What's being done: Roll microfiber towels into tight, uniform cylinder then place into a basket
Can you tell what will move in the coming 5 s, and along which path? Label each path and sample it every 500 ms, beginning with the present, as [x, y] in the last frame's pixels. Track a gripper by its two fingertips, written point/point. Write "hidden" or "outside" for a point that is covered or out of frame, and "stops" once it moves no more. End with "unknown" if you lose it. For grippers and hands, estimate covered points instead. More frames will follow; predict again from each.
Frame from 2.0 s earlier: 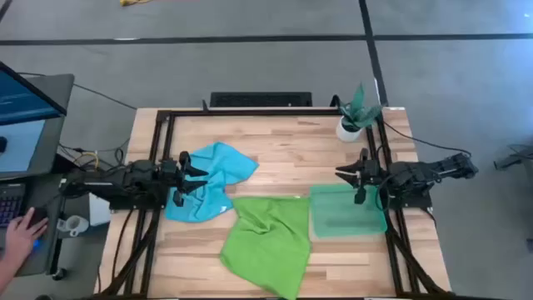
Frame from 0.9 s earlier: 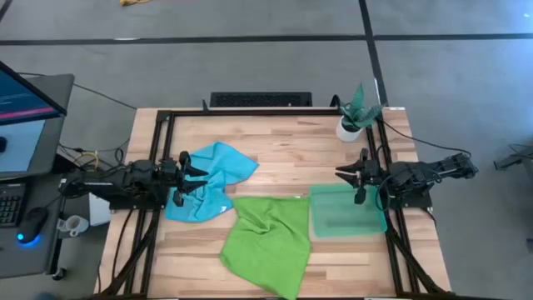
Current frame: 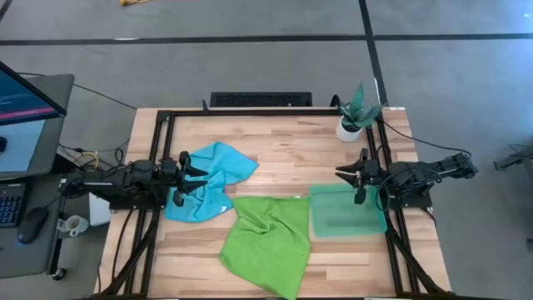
robot's right gripper: [334, 174]/[335, 169] [334, 174]/[335, 169] [334, 174]/[335, 169] [334, 174]/[335, 169] [334, 174]/[335, 169] [334, 174]/[335, 169] [334, 174]/[335, 169] [338, 167]/[339, 162] [368, 156]/[365, 151] [336, 176]/[334, 170] [312, 212]/[310, 204]

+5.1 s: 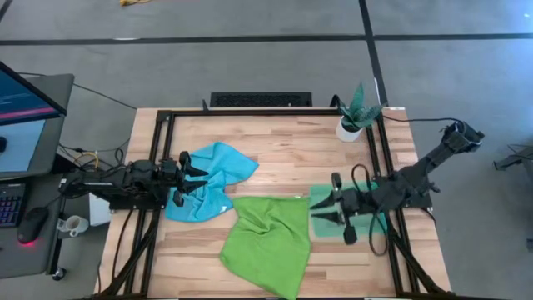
green microfiber towel: [269, 242] [269, 242] [269, 242] [269, 242] [269, 242] [269, 242] [269, 242] [267, 237] [263, 222] [267, 197] [268, 197]
robot's right gripper: [310, 220]/[309, 213] [298, 253]/[296, 243] [288, 269]/[286, 253] [286, 287]/[284, 271] [290, 286]/[288, 270] [291, 287]/[289, 272] [293, 284]/[291, 270] [285, 261]/[285, 251] [277, 240]/[278, 229] [285, 210]/[287, 199] [293, 219]/[294, 208]

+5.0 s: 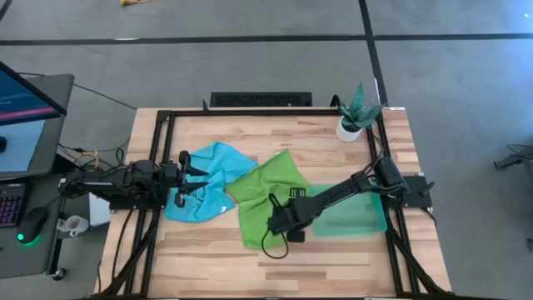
robot's left gripper: [209, 175]/[208, 183] [209, 175]/[208, 183] [209, 175]/[208, 183] [209, 175]/[208, 183] [209, 176]/[208, 184] [206, 174]/[205, 183] [223, 185]/[222, 193] [235, 221]/[232, 229] [249, 246]/[244, 253] stops
robot's right gripper: [293, 219]/[294, 208] [298, 236]/[298, 224] [294, 235]/[295, 224] [294, 230]/[297, 221] [295, 221]/[295, 221] [294, 229]/[294, 229] [295, 226]/[295, 226] stops

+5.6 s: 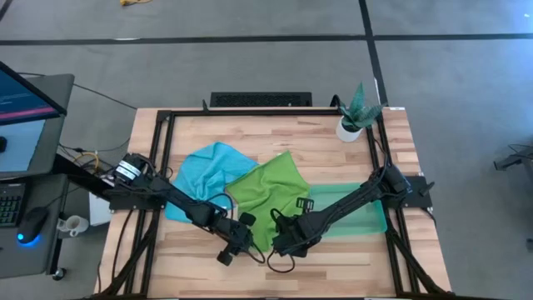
green microfiber towel: [268, 200] [268, 201] [265, 204] [261, 207] [257, 210] [257, 218] [257, 223] [256, 231] [254, 239] [252, 247] [255, 235]
robot's left gripper: [252, 247]/[249, 252] [249, 241]/[249, 241] [238, 229]/[238, 229] [226, 206]/[226, 206] [221, 198]/[221, 198] [221, 194]/[221, 194] [220, 208]/[220, 208] [214, 205]/[214, 205] [213, 261]/[213, 261] [207, 214]/[207, 214] [211, 185]/[211, 185]
robot's right gripper: [297, 224]/[297, 224] [299, 234]/[299, 233] [294, 229]/[294, 229] [292, 220]/[292, 220] [292, 216]/[292, 216] [303, 205]/[303, 205] [305, 214]/[305, 214] [300, 239]/[300, 239] [307, 260]/[307, 260] [303, 208]/[303, 208] [298, 183]/[298, 183]

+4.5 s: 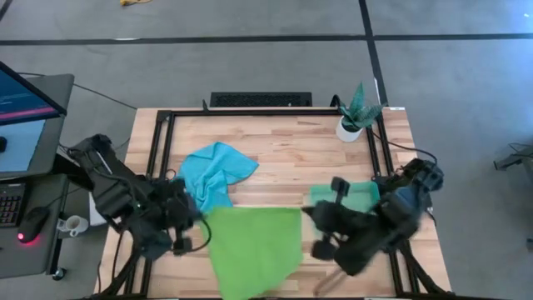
green microfiber towel: [252, 247] [255, 235] [258, 222] [260, 213] [260, 208] [261, 205] [260, 209] [259, 211] [259, 207] [260, 209] [258, 211]
robot's left gripper: [207, 214]/[207, 214] [211, 185]/[211, 185] [221, 187]/[221, 187] [221, 196]/[221, 196] [223, 174]/[223, 174] [221, 177]/[221, 177] [224, 198]/[224, 198] [225, 185]/[225, 185] [221, 172]/[221, 172] [222, 191]/[222, 191] [223, 212]/[223, 212]
robot's right gripper: [303, 208]/[303, 208] [298, 183]/[298, 183] [306, 181]/[306, 181] [300, 195]/[300, 195] [299, 174]/[299, 174] [297, 179]/[297, 179] [299, 196]/[299, 196] [296, 194]/[296, 194] [296, 182]/[296, 182] [297, 189]/[297, 189] [295, 200]/[295, 200]

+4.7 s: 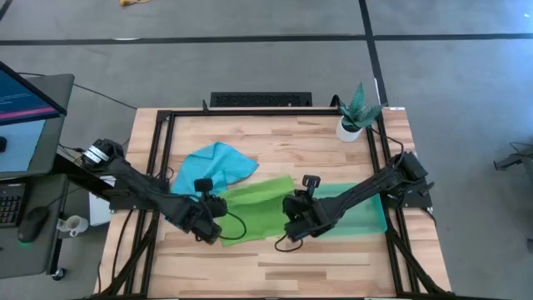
robot's left gripper: [221, 202]/[221, 202] [222, 221]/[222, 221] [223, 236]/[223, 236] [223, 239]/[223, 239] [223, 240]/[223, 240] [223, 240]/[223, 241] [222, 239]/[222, 243] [228, 230]/[228, 234] [237, 225]/[237, 230] [247, 222]/[247, 226] [237, 221]/[237, 225]
robot's right gripper: [295, 192]/[295, 192] [298, 202]/[298, 202] [301, 212]/[301, 212] [302, 222]/[302, 222] [302, 224]/[302, 224] [302, 224]/[302, 224] [302, 224]/[302, 224] [302, 229]/[303, 222] [290, 224]/[291, 215] [296, 206]/[297, 202] [299, 194]/[301, 191]

